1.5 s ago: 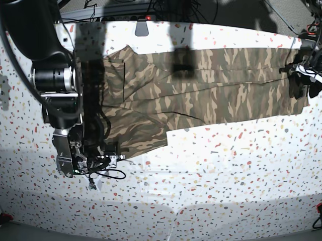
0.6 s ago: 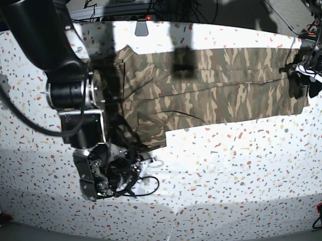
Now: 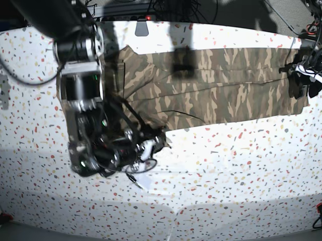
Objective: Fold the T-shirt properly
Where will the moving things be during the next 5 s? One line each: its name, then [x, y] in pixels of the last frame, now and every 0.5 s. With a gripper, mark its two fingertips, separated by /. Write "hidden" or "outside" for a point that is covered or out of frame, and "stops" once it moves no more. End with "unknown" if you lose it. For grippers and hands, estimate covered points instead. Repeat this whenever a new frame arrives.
camouflage T-shirt: [172, 93] [173, 93] [173, 92] [174, 92] [174, 92] [174, 92] [174, 92] [174, 92] [182, 93] [202, 93] [197, 94]
robot's left gripper: [308, 95]/[295, 96] [308, 95]/[295, 96] [308, 95]/[295, 96] [308, 95]/[295, 96] outside/[318, 96] [321, 80]/[311, 84] [307, 73]/[301, 78] [301, 76]/[295, 80] [303, 83]/[303, 84] outside [283, 96]/[282, 96]
robot's right gripper: [161, 151]/[161, 151] [171, 114]/[171, 114] [177, 93]/[177, 93] [183, 87]/[172, 100] [147, 120]/[134, 130] [157, 97]/[146, 108] [158, 97]/[147, 108] [157, 97]/[146, 108] [163, 110]/[151, 121] [196, 110]/[183, 122] [202, 106]/[189, 119]

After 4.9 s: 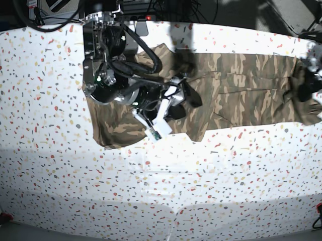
camouflage T-shirt: [199, 93] [188, 94] [178, 95] [171, 95] stops
robot's left gripper: [299, 97]/[298, 97] [220, 92]/[219, 91] [194, 92]/[193, 91] [185, 103]/[177, 99] [219, 115]/[210, 113] [227, 103]/[217, 100] stops
robot's right gripper: [203, 106]/[190, 119] [202, 107]/[189, 120] [202, 107]/[189, 120] [204, 116]/[190, 129] [147, 121]/[133, 130] [105, 104]/[94, 108] [100, 113]/[88, 117] [113, 105]/[101, 110] [99, 105]/[87, 109] [114, 101]/[103, 104] [120, 100]/[115, 101]

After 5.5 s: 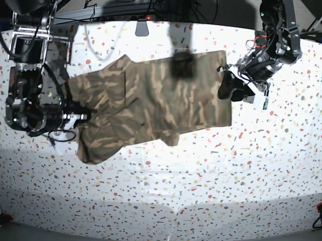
camouflage T-shirt: [149, 102] [155, 106] [171, 107] [188, 102] [194, 100] [194, 98] [194, 96] [194, 96] [187, 95] [192, 101] [199, 106]
robot's left gripper: [229, 97]/[219, 94] [231, 93]/[221, 91] [212, 97]/[201, 93] [213, 98]/[203, 94] [214, 98]/[203, 94] [243, 115]/[231, 110] [236, 116]/[225, 112] [220, 77]/[218, 77] [221, 69]/[219, 68] [219, 91]/[217, 91] [228, 131]/[226, 131]
robot's right gripper: [90, 121]/[89, 122] [97, 137]/[96, 137] [151, 134]/[150, 134] [215, 110]/[214, 111] [243, 100]/[232, 113] [238, 137]/[225, 150] [197, 159]/[193, 162] [190, 155]/[190, 155] [170, 140]/[170, 140] [167, 115]/[167, 115] [159, 108]/[159, 108]

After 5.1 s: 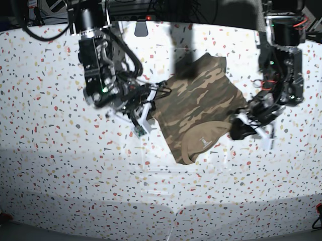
robot's left gripper: [233, 135]/[231, 135] [241, 124]/[239, 123] [235, 79]/[233, 79] [231, 89]/[229, 89] [236, 109]/[234, 109] [242, 118]/[242, 118] [253, 90]/[253, 90] [263, 48]/[263, 48] [262, 8]/[262, 8] outside outside
robot's right gripper: [158, 108]/[158, 108] [159, 109]/[158, 109] [159, 109]/[159, 109] [165, 103]/[165, 103] [165, 87]/[165, 87] [157, 100]/[157, 100] [117, 102]/[117, 102] [80, 67]/[80, 67] [71, 4]/[70, 4] outside outside

